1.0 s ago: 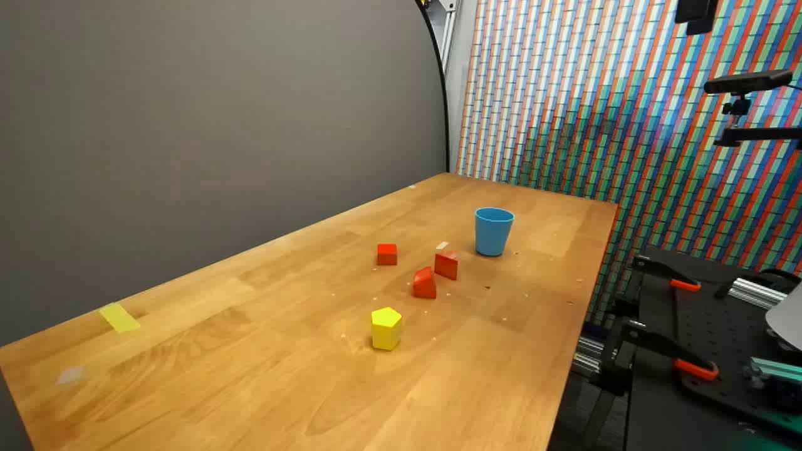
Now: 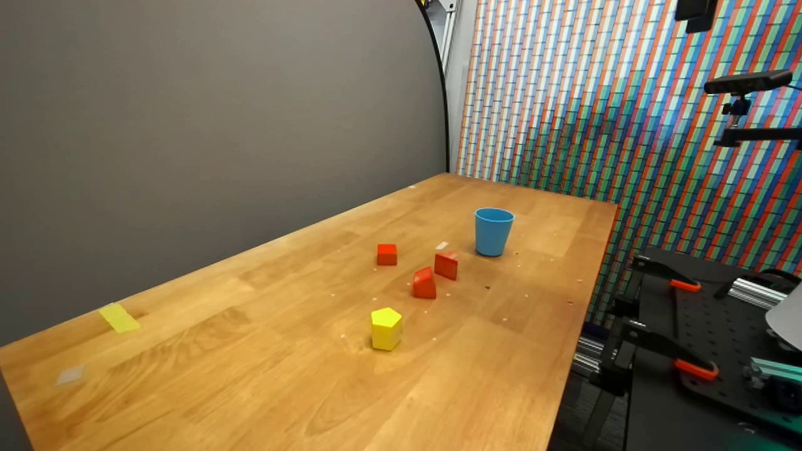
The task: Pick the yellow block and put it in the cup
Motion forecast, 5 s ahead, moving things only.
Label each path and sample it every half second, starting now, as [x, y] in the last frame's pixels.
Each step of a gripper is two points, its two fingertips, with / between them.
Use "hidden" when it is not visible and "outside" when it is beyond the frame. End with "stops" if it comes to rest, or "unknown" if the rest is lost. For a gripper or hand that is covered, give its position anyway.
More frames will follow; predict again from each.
yellow pentagonal block: [386, 328] [386, 328] [386, 328] [386, 328] [384, 325] [383, 325] [383, 327] [400, 292] [428, 239] [475, 177] [497, 168]
gripper: [694, 32]/[685, 22] [589, 92]/[569, 102] [495, 182]/[468, 210] [423, 254]/[390, 284] [382, 307]/[341, 339] [384, 299]/[347, 333] [396, 314]/[365, 347] [401, 303]/[384, 319] [431, 230]/[411, 240] [489, 168]/[468, 173] [508, 162]/[488, 165]

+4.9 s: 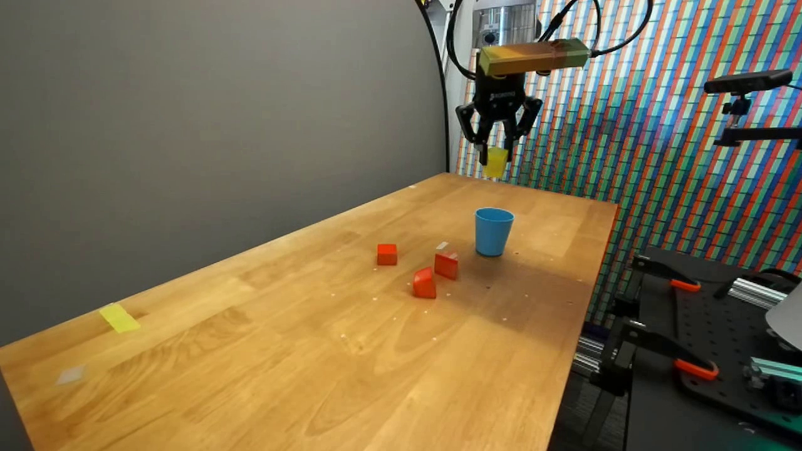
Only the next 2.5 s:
yellow pentagonal block: [495, 163] [502, 183] [501, 201] hidden hidden hidden
gripper: [505, 160]/[484, 164] [517, 178]/[496, 182] [511, 200]/[491, 205] [504, 200]/[478, 206] [502, 171]/[460, 183] [529, 124]/[491, 140]

